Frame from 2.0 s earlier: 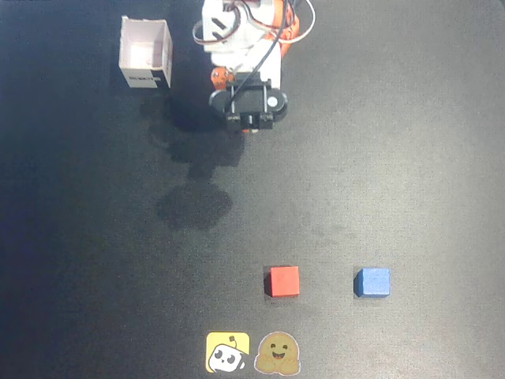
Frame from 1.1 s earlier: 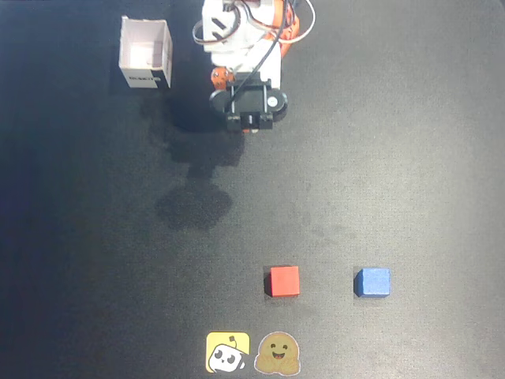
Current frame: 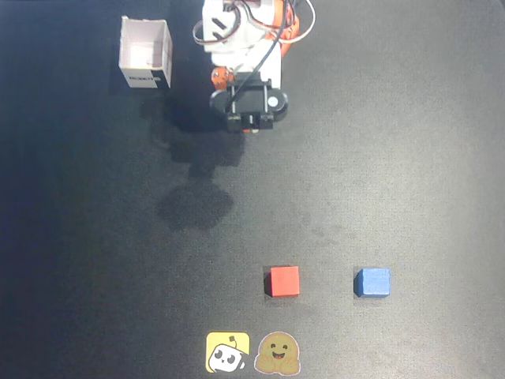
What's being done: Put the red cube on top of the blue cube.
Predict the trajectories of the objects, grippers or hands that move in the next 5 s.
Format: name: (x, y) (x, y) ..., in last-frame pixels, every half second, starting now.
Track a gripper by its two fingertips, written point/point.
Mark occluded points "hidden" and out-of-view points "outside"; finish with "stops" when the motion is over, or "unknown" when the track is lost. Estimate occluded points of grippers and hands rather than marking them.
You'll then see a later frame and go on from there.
red cube: (285, 281) (285, 281) (285, 281) (285, 281) (285, 281) (285, 281) (285, 281) (285, 281) (286, 280) (288, 277) (299, 272)
gripper: (244, 138)/(244, 138) (247, 143)/(247, 143) (247, 190)/(247, 190) (276, 239)/(276, 239) (286, 275)/(286, 274) (295, 287)/(291, 253) (302, 294)/(299, 259) (302, 293)/(300, 257) (300, 296)/(300, 268) (300, 294)/(300, 274) (304, 286)/(301, 266)

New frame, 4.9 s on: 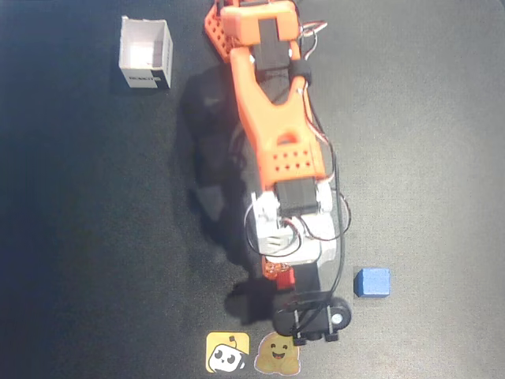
red cube: (290, 274) (335, 262) (380, 250) (383, 259) (382, 267) (376, 275) (376, 276) stops
gripper: (301, 286)/(299, 266) (359, 273)/(352, 254) (395, 260)/(387, 241) (398, 266)/(393, 247) (398, 283)/(394, 263) (391, 289)/(387, 269) (394, 294)/(391, 275) (393, 295)/(390, 276) (392, 295)/(389, 275) (394, 294)/(390, 268) (396, 292)/(391, 256)

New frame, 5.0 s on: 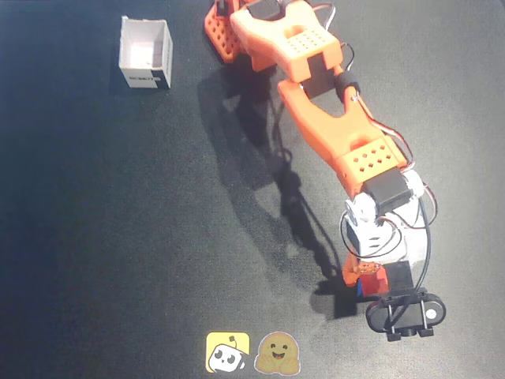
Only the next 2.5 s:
gripper: (396, 292)/(391, 256) (394, 272)/(388, 237) (322, 221)/(321, 221) (263, 181)/(263, 180) (248, 140)/(248, 140) unknown

